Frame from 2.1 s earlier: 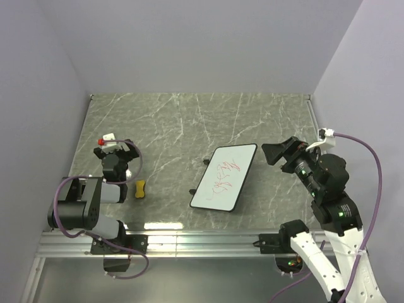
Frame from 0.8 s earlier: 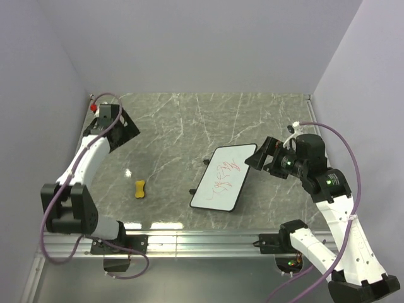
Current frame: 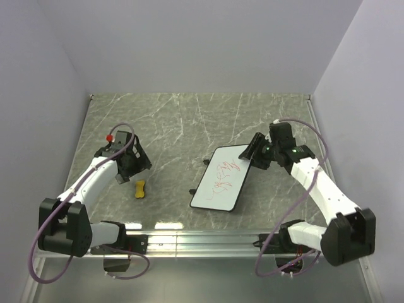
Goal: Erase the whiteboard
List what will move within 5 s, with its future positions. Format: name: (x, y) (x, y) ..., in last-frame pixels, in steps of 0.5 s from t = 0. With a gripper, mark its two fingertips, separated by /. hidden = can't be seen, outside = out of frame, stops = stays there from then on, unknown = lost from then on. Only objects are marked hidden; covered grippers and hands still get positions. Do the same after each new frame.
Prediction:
yellow eraser: (140, 189) (140, 189) (140, 189) (142, 189) (157, 179) (209, 159) (235, 166) (229, 163) (218, 160) (227, 163) (232, 172)
robot's left gripper: (129, 179)/(148, 168) (134, 185)/(151, 176) (131, 190)/(148, 181) (137, 189)/(144, 184) (153, 178)/(154, 177) (219, 152)/(220, 152) (241, 162)/(242, 162) (231, 159)/(233, 159) (220, 157)/(221, 157) (234, 158)/(236, 158) (236, 169)/(237, 169)

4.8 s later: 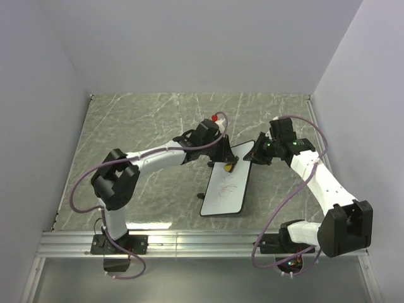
yellow eraser: (230, 165) (236, 184) (228, 181) (211, 178) (211, 187) (224, 190) (240, 185) (242, 180) (233, 175) (228, 171) (222, 179)
robot's left gripper: (235, 162)/(236, 162) (241, 183)/(243, 183) (236, 178)/(237, 178) (210, 176)/(212, 175) (213, 185)/(215, 185) (228, 187)/(230, 187) (246, 177)/(248, 177) (244, 175)/(246, 174) (234, 172)/(235, 172) (229, 169)/(231, 169) (227, 176)/(228, 176)
robot's right gripper: (245, 158)/(246, 159) (243, 161)/(243, 161) (244, 159)/(245, 159) (243, 156)/(244, 157) (241, 152)/(241, 152) (241, 148)/(241, 148) stops

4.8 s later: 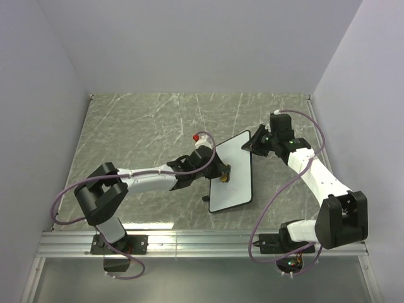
black-framed whiteboard: (231, 172) (232, 172) (233, 171) (233, 168) (233, 165) (227, 165) (227, 162) (227, 162) (225, 163) (225, 161) (224, 159)
yellow eraser: (225, 175) (216, 187) (213, 196) (216, 204) (218, 203) (233, 192) (220, 188) (224, 180) (226, 177) (219, 166) (211, 157)
robot's left gripper: (227, 172)/(228, 172) (222, 187)/(224, 187) (214, 190)/(216, 190) (220, 201)/(222, 201) (222, 199)/(224, 199) (237, 186)/(238, 186) (222, 184)/(224, 183) (227, 175)/(229, 175) (229, 172)/(231, 172) (220, 163)/(222, 163) (217, 156)/(218, 155)
robot's right gripper: (243, 147)/(243, 148) (243, 146)/(244, 147) (243, 145)/(244, 146) (240, 140)/(241, 141) stops

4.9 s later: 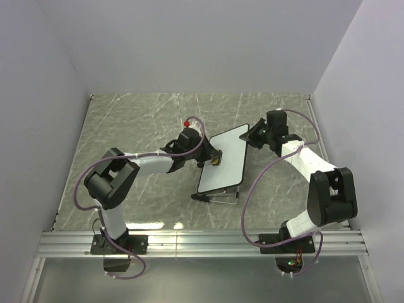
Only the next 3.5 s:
black-framed whiteboard: (224, 159) (220, 161) (221, 162) (220, 169) (218, 174) (218, 174) (220, 177) (221, 177)
yellow eraser: (217, 158) (174, 151) (149, 155) (143, 159) stops
robot's left gripper: (218, 156)/(220, 156) (180, 152)/(182, 151) (145, 151)/(146, 150) (136, 160)/(149, 152) (134, 161)/(150, 152) (132, 158)/(149, 149) (126, 152)/(144, 142) (117, 142)/(135, 130)
robot's right gripper: (240, 138)/(241, 138) (236, 140)/(237, 141) (239, 140)/(239, 140) (237, 148)/(237, 148) (232, 149)/(232, 149) (226, 146)/(238, 153) (233, 141)/(248, 149) (252, 141)/(267, 146)

